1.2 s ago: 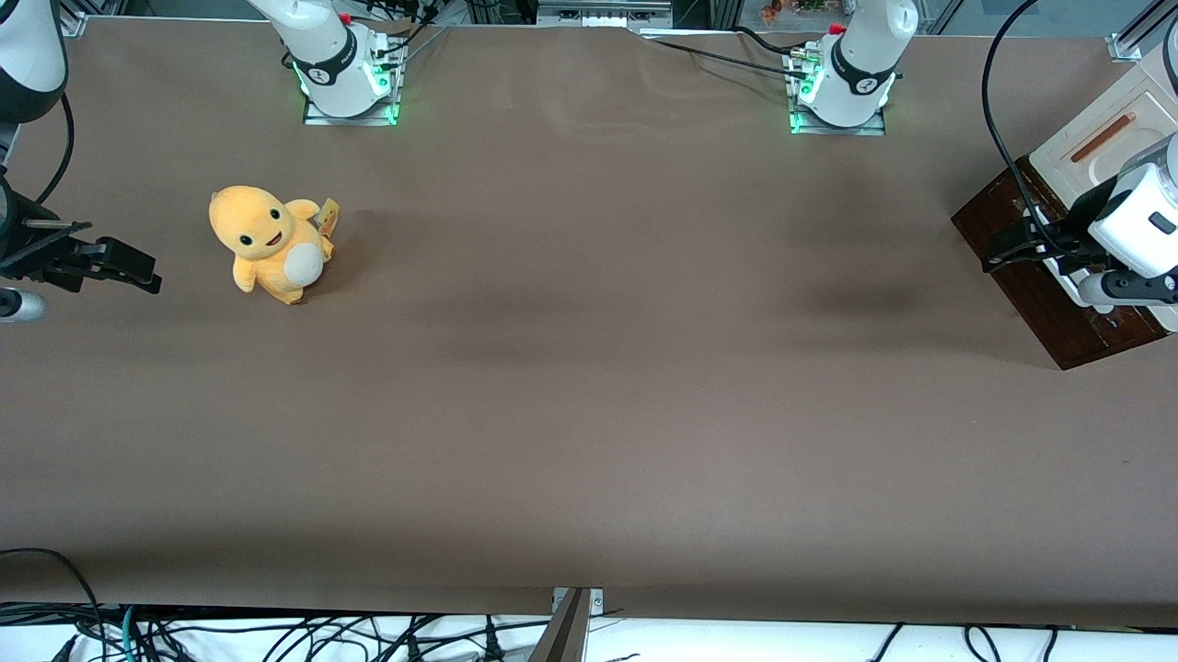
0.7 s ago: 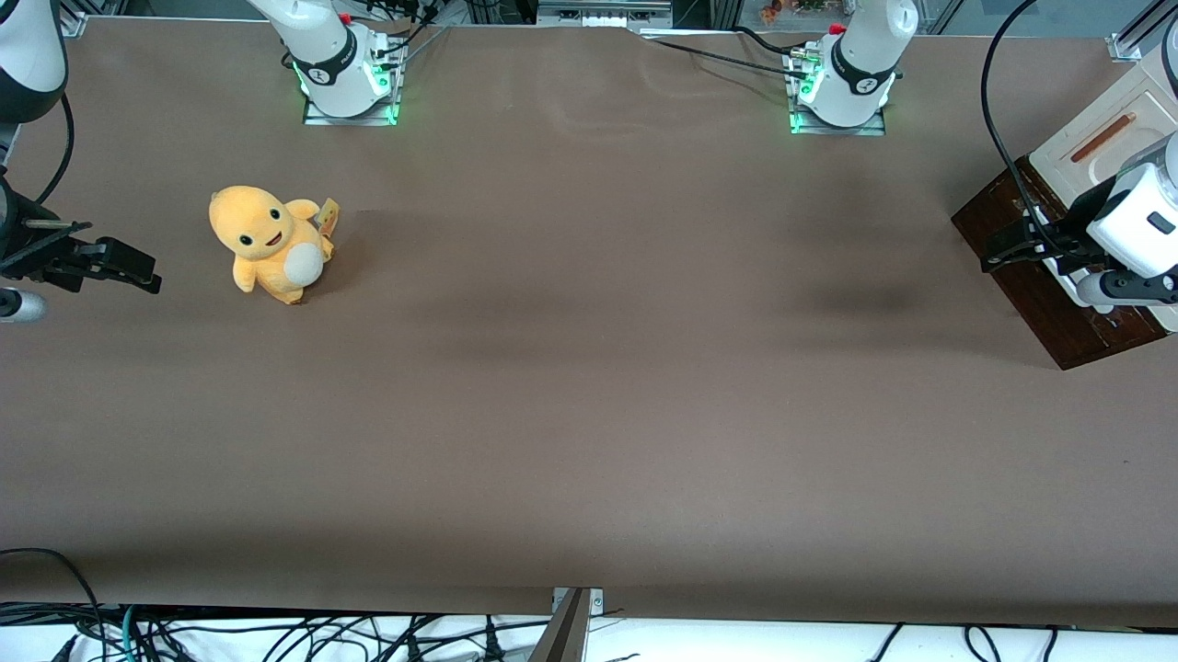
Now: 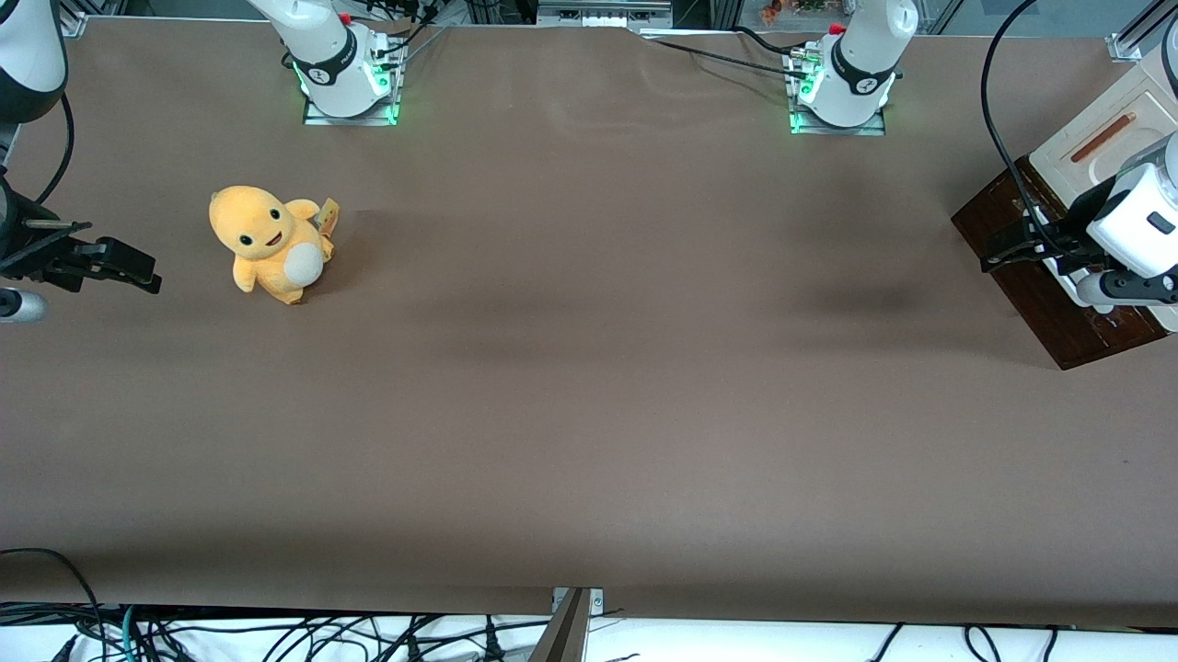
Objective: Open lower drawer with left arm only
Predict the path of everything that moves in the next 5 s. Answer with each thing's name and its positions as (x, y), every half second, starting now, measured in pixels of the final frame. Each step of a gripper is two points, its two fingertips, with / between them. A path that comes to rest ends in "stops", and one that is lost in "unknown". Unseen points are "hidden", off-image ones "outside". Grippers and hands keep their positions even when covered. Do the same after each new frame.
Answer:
dark wooden lower drawer with white handle: (1082, 252) (1082, 252) (1082, 252) (1082, 252) (1082, 252) (1082, 252) (1082, 252) (1082, 252) (1082, 252) (1068, 258) (1052, 263)
gripper: (984, 266)/(1055, 267) (984, 266)/(1054, 267) (982, 266)/(1053, 267) (978, 266)/(1047, 266) (964, 270)/(1031, 264) (991, 281)/(1057, 276) (1019, 275)/(1081, 271) (1052, 272)/(1086, 271) (1059, 272)/(1078, 272) (1036, 282)/(1054, 282) (1013, 288)/(1029, 289)

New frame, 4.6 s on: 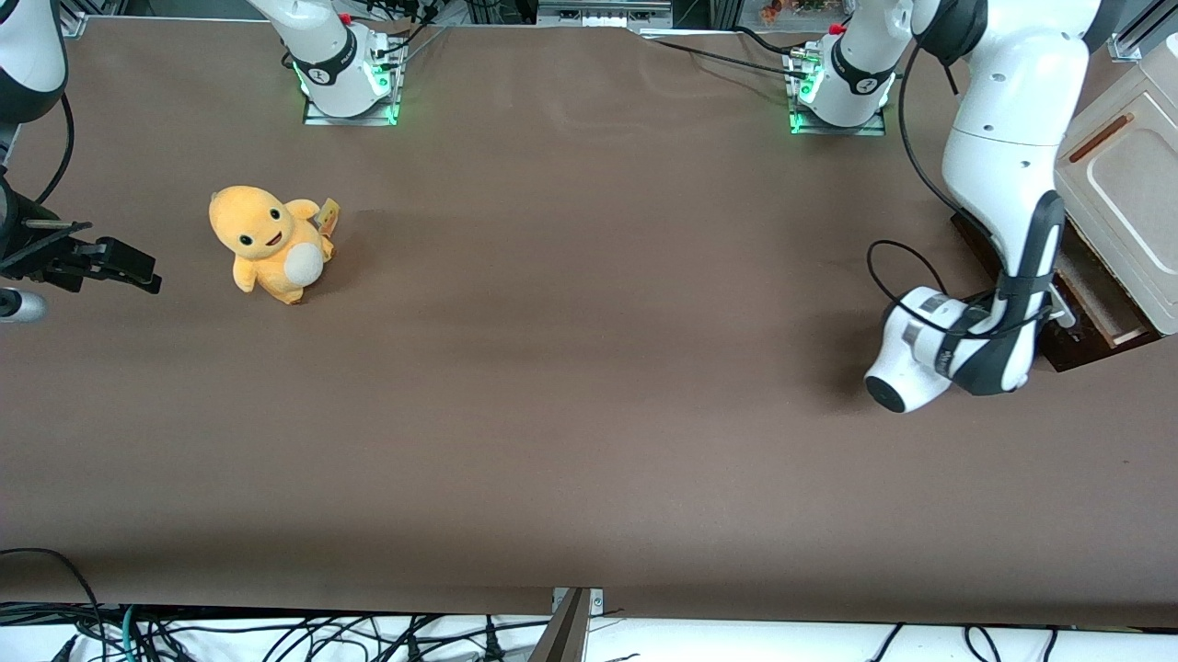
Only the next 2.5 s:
gripper: (1029, 284)/(1046, 284) (1012, 288)/(1029, 289) (980, 301)/(1031, 306) (951, 320)/(1018, 308) (966, 339)/(1027, 322) (1000, 321)/(1067, 316)

